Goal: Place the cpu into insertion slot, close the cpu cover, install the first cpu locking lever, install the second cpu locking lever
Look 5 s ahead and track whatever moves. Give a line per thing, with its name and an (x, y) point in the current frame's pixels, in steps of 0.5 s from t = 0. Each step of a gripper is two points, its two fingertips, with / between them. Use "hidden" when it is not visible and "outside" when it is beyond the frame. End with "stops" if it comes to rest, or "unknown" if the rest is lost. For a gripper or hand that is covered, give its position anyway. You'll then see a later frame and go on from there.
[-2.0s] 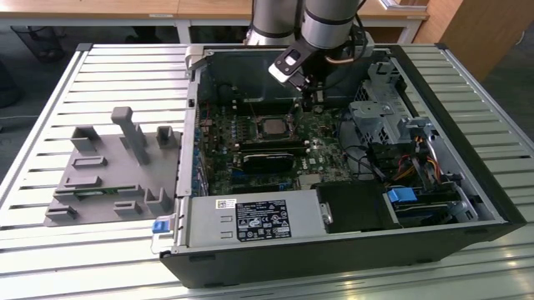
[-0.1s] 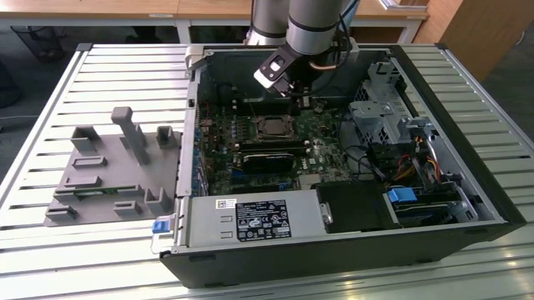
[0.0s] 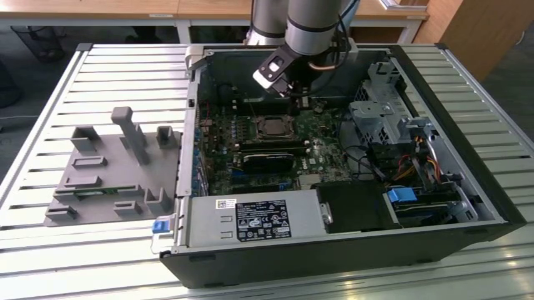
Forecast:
metal cpu locking lever: (292, 122) (289, 123) (286, 124) (283, 126) (279, 128) (277, 131) (276, 133) stops
gripper: (294, 117)/(294, 117) (289, 118)/(289, 118) (287, 119)/(287, 119) (284, 122)/(284, 122) (281, 123)/(280, 123) (276, 123)/(276, 123) (273, 124)/(273, 124) (271, 125)/(271, 125) (269, 125)/(269, 125) stops

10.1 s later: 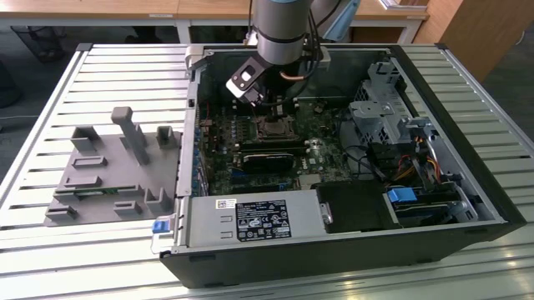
gripper: (273, 123)/(273, 123) (273, 122)/(273, 121) (273, 118)/(273, 118) (274, 112)/(274, 112) (275, 108)/(275, 108) stops

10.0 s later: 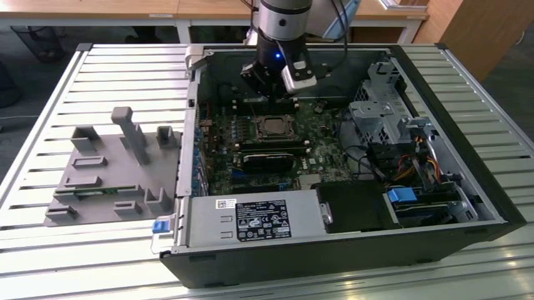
gripper: (271, 110)/(271, 110) (271, 111)/(271, 111) (271, 111)/(271, 111) (271, 111)/(270, 111) (268, 111)/(267, 111) (264, 111)/(264, 111) (258, 111)/(258, 111) (253, 110)/(253, 110) (248, 109)/(248, 109) (245, 109)/(245, 109) (244, 107)/(243, 107)

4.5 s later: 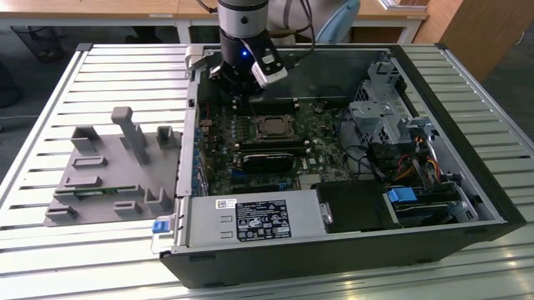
metal cpu locking lever: (253, 109) (253, 109) (253, 109) (253, 109) (253, 109) (253, 109) (254, 109) (257, 107) (265, 110) (270, 111) (270, 111)
gripper: (245, 109)/(245, 109) (244, 107)/(243, 107) (243, 105)/(242, 105) (243, 103)/(242, 103) (243, 102)/(242, 102) (244, 102)/(244, 102) (249, 102)/(248, 102) (255, 102)/(255, 102) (263, 102)/(263, 102) stops

